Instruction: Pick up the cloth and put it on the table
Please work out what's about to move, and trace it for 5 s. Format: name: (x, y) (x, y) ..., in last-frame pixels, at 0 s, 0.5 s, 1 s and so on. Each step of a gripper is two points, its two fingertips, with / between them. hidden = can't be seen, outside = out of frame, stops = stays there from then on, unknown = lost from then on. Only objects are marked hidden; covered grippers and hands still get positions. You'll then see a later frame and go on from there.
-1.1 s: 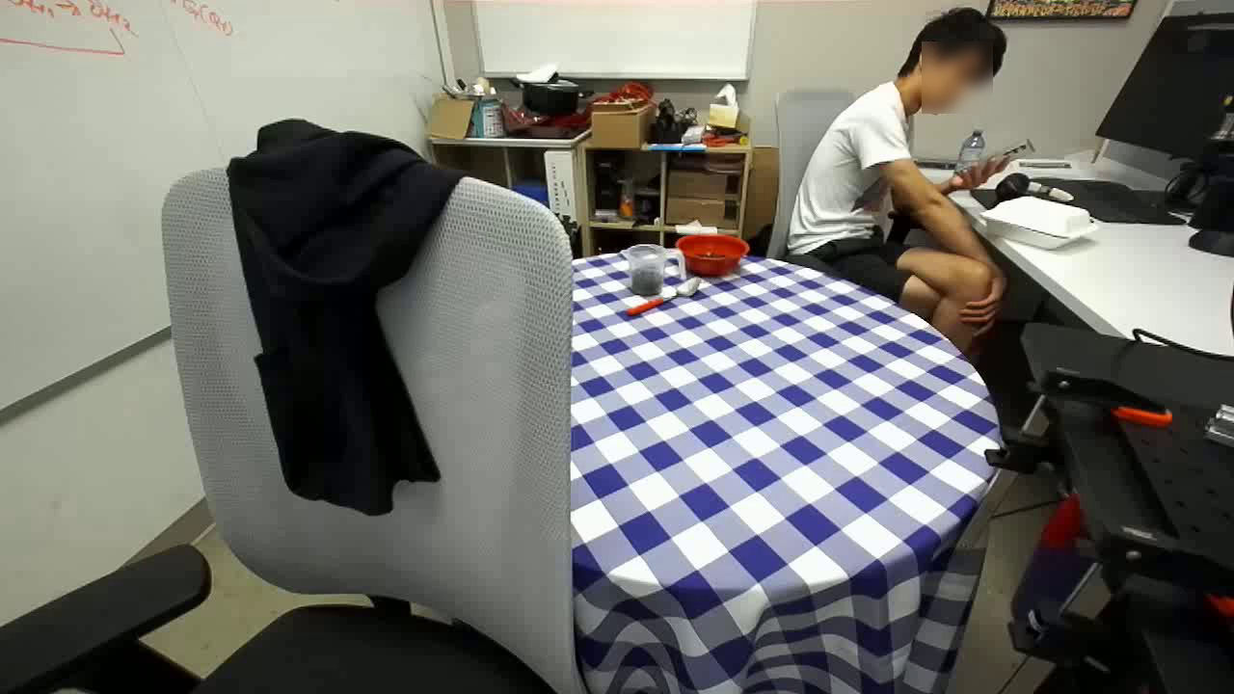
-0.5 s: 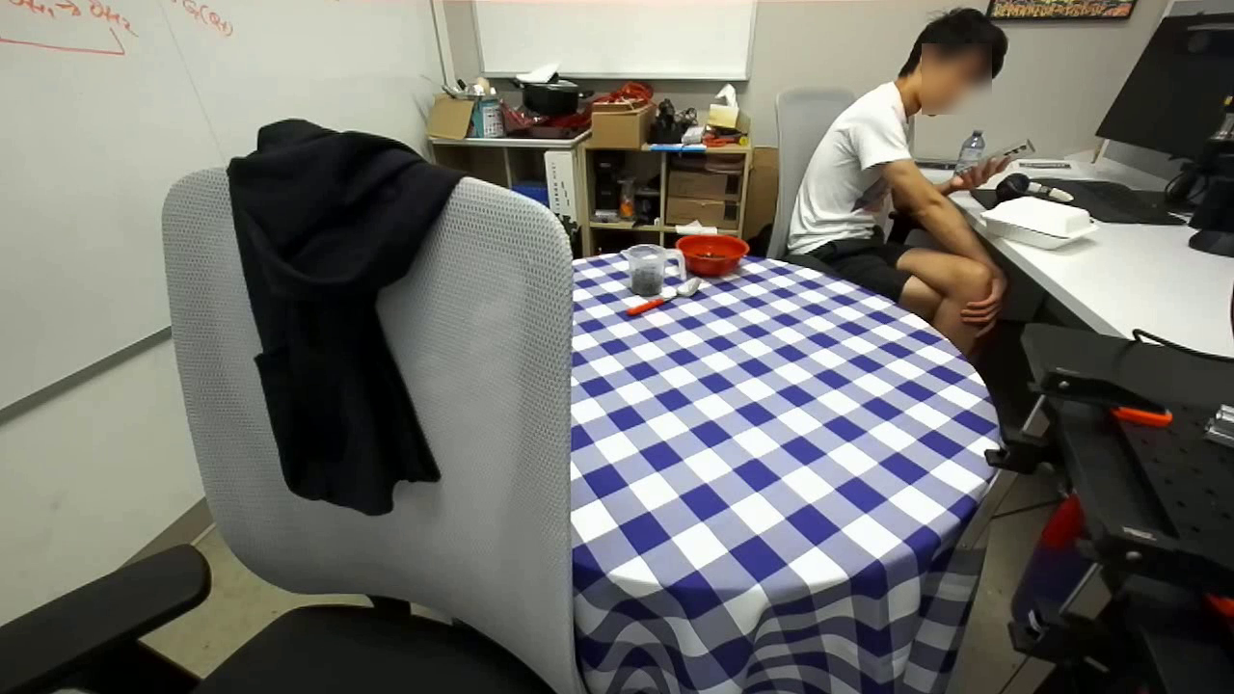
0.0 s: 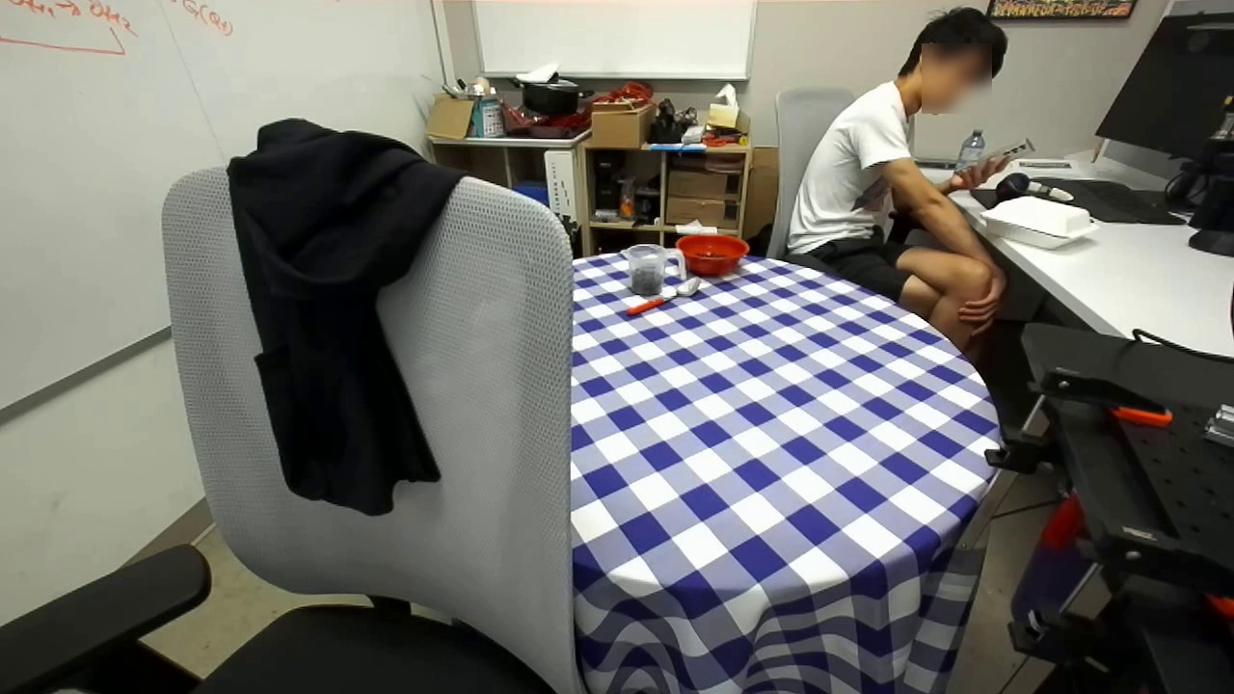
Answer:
black cloth: (339, 299) (339, 299) (339, 299) (339, 299) (339, 299) (339, 302) (331, 285) (395, 267) (488, 251) (580, 234) (640, 256)
robot gripper: outside outside (349, 56)/(396, 13) (320, 158)/(370, 94) (300, 185)/(339, 123) (291, 201)/(306, 176) (283, 119)/(293, 107) (394, 85)/(404, 78) (547, 76)/(557, 74) (699, 68)/(711, 70) (733, 71)/(744, 73)

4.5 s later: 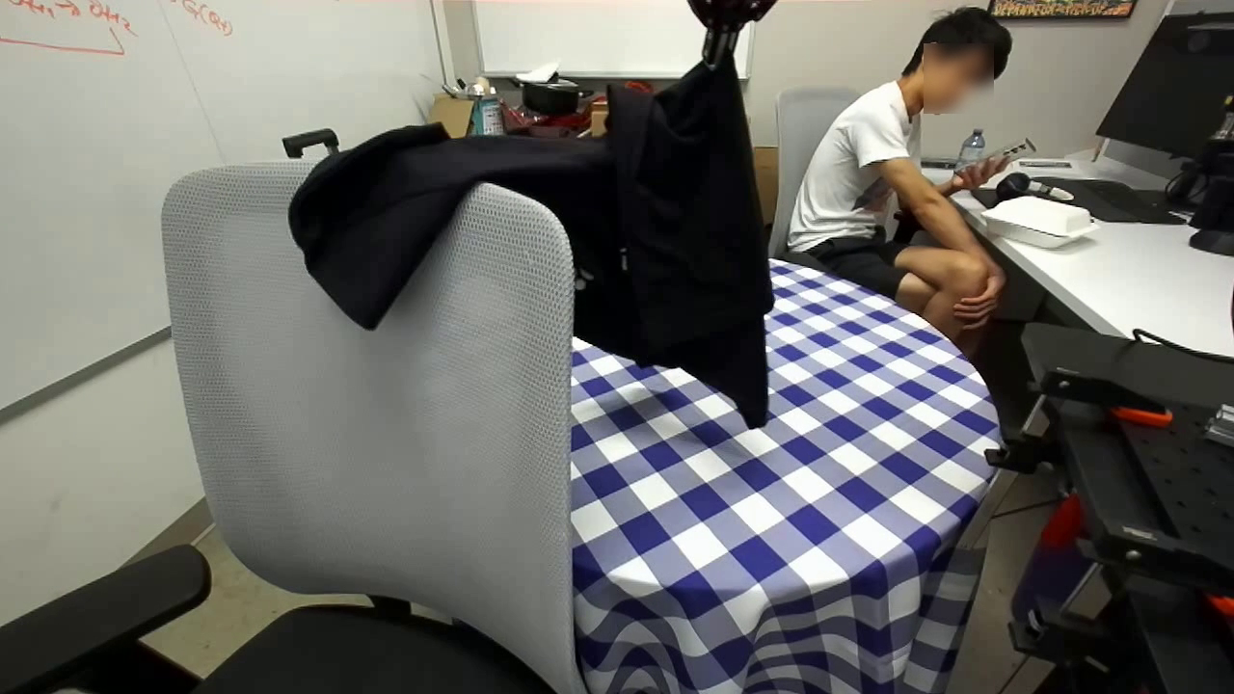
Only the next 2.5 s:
black cloth: (586, 233) (644, 258) (702, 283) (744, 324) (729, 402) (729, 405)
robot gripper: (710, 67)/(721, 69) (734, 72)/(746, 74) (759, 76)/(771, 78) (772, 82)/(791, 82) (738, 94)/(788, 91) (715, 104)/(779, 104)

